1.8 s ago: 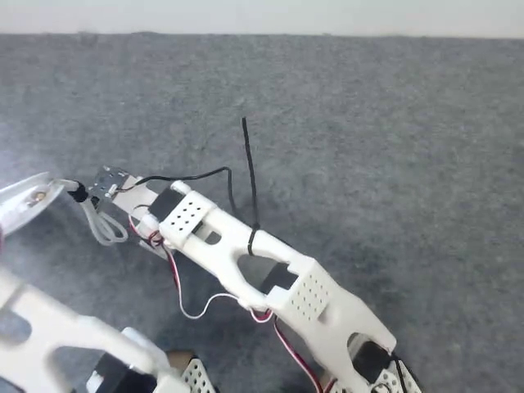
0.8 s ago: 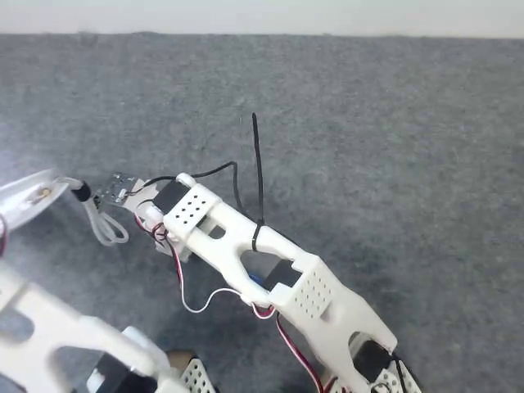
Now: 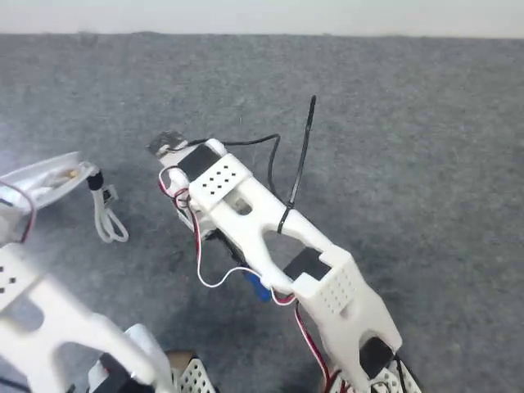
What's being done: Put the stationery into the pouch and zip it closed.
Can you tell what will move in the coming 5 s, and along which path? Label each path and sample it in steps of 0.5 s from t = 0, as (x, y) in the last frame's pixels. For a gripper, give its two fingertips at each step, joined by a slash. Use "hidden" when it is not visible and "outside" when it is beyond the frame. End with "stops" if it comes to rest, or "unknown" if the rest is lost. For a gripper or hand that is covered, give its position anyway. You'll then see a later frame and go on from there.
translucent white zipper pouch: (41, 185) (106, 163) (165, 156) (201, 164) (190, 165) stops
black marker with blue caps: (233, 257) (255, 233) (285, 209) (304, 194) (303, 208) (287, 224) (272, 240) (242, 188) (220, 150) (198, 112) (194, 131)
bundled white cable zipper pull: (106, 207) (147, 196) (203, 205) (274, 240) (250, 223) (248, 224) (247, 224) (247, 224) (247, 224) (247, 224) hidden
left gripper: (12, 207)/(16, 210) (72, 170)/(75, 173) (125, 147)/(129, 151) (161, 151)/(164, 154) (148, 153)/(151, 156) stops
right gripper: (215, 235)/(221, 230) (242, 209)/(250, 205) (276, 181)/(284, 179) (298, 166)/(306, 164) (294, 176)/(304, 174) (272, 190)/(283, 185) (250, 203)/(262, 196) (227, 152)/(242, 147) (209, 117)/(224, 113) (191, 83)/(206, 79) (182, 110)/(196, 104)

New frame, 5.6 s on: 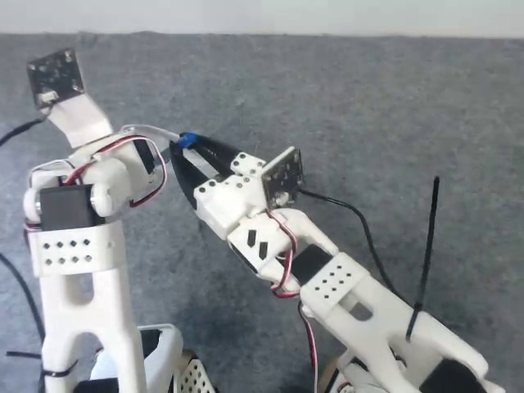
black marker with blue caps: (188, 153) (192, 162) (195, 171) (195, 176) (194, 174) (194, 174) (194, 174) (194, 174) (194, 174) (193, 174) (189, 176)
right gripper: (172, 142)/(185, 135) (183, 140)/(204, 125) (193, 138)/(223, 115) (203, 142)/(237, 114) (220, 164)/(254, 135) (233, 188)/(265, 160) (225, 185)/(248, 165) (216, 182)/(231, 169) (208, 179)/(214, 174) (212, 172)/(219, 167) (193, 166)/(200, 161)

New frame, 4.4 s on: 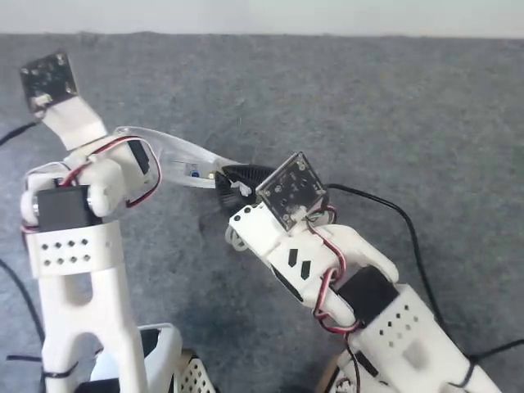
translucent white zipper pouch: (182, 162) (178, 165) (176, 162) (180, 166) (184, 172) (183, 174) (173, 164) (164, 153) stops
black marker with blue caps: (194, 174) (189, 176) hidden hidden hidden (178, 181) (175, 176) (172, 170) (172, 168) (174, 168) (176, 168)
right gripper: (215, 173)/(223, 168) (199, 170)/(206, 165) (169, 153)/(175, 148) (192, 165)/(198, 160) (195, 188)/(202, 183) (177, 205)/(184, 199) (172, 189)/(179, 183) (167, 172)/(174, 166) (169, 168)/(176, 162) (175, 171)/(182, 165) (182, 175)/(188, 169)

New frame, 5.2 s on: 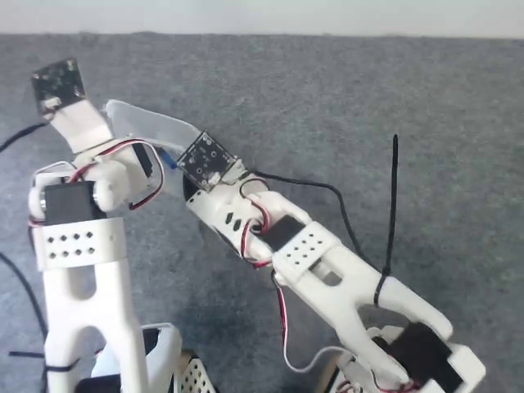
translucent white zipper pouch: (162, 151) (164, 153) (166, 156) (167, 158) (167, 158) (167, 158) (167, 159) (172, 161) (190, 161) (207, 162) (242, 169)
bundled white cable zipper pull: hidden hidden hidden hidden hidden (232, 227) (233, 230) (237, 236) (238, 251) (238, 267) (236, 268)
left gripper: (144, 154)/(147, 157) (140, 155)/(144, 158) (137, 155)/(140, 158) (133, 156)/(137, 159) (133, 156)/(137, 159) (133, 156)/(137, 159) (133, 156)/(136, 159) (140, 157)/(144, 160) (177, 163)/(181, 166) (215, 170)/(219, 172) (242, 193)/(247, 195)
right gripper: (184, 176)/(191, 170) (199, 189)/(206, 183) (215, 202)/(222, 196) (225, 212)/(235, 202) (216, 206)/(240, 182) (217, 200)/(253, 172) (217, 208)/(249, 181) (222, 216)/(245, 189) (217, 238)/(231, 217) (213, 259)/(218, 245) (212, 257)/(218, 246)

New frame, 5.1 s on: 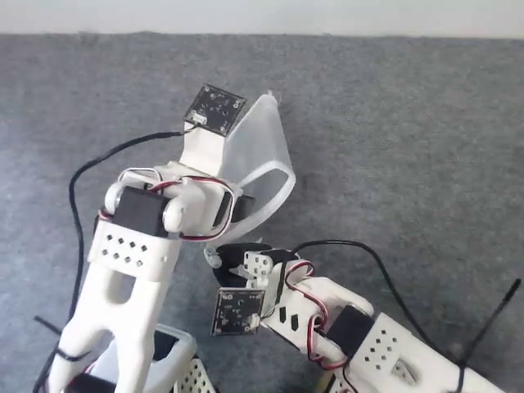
translucent white zipper pouch: (249, 170) (262, 176) (283, 168) (266, 163) (263, 167) (259, 170) (252, 171) (243, 174) (239, 179) (236, 183) (234, 185)
black marker with blue caps: hidden hidden hidden hidden (265, 165) (263, 169) (258, 171) (252, 173) hidden hidden hidden
bundled white cable zipper pull: (236, 269) (249, 257) (273, 221) (290, 217) (292, 226) (287, 227) (282, 234) (281, 247) (281, 238) (281, 229) (280, 215)
left gripper: (248, 197)/(253, 200) (226, 185)/(244, 191) (173, 179)/(227, 196) (196, 193)/(254, 219) (224, 196)/(277, 232) (224, 196)/(274, 234) (219, 193)/(266, 236) (213, 183)/(251, 227) (215, 183)/(242, 209) (218, 183)/(233, 191) (219, 182)/(230, 184)
right gripper: (212, 257)/(219, 246) (224, 248)/(232, 234) (250, 208)/(268, 195) (263, 197)/(284, 183) (262, 207)/(280, 192) (258, 212)/(276, 194) (251, 221)/(266, 203) (245, 233)/(255, 218) (246, 223)/(256, 209) (246, 213)/(257, 200) (244, 198)/(255, 186)

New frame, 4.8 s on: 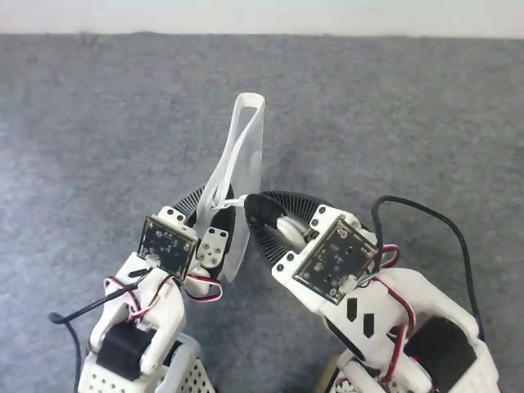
translucent white zipper pouch: (234, 185) (233, 185) (233, 185) (232, 185) (231, 184) (232, 184) (235, 183) (231, 186) (229, 185) (225, 185) (223, 184)
bundled white cable zipper pull: (280, 222) (279, 205) (277, 188) (271, 169) (265, 150) (263, 171) (261, 201) (258, 207) (253, 224) stops
left gripper: (219, 183)/(229, 184) (219, 181)/(230, 184) (218, 180)/(228, 182) (217, 179)/(227, 181) (215, 179)/(225, 180) (216, 181)/(228, 183) (216, 182)/(231, 189) (209, 175)/(228, 185) (208, 174)/(222, 177) (205, 173)/(216, 172) (203, 172)/(215, 171)
right gripper: (245, 206)/(256, 193) (244, 186)/(254, 175) (243, 168)/(255, 158) (238, 150)/(250, 140) (232, 132)/(244, 122) (229, 153)/(241, 143) (226, 182)/(239, 170) (224, 190)/(238, 174) (224, 217)/(242, 181) (222, 222)/(241, 180) (220, 217)/(232, 189)

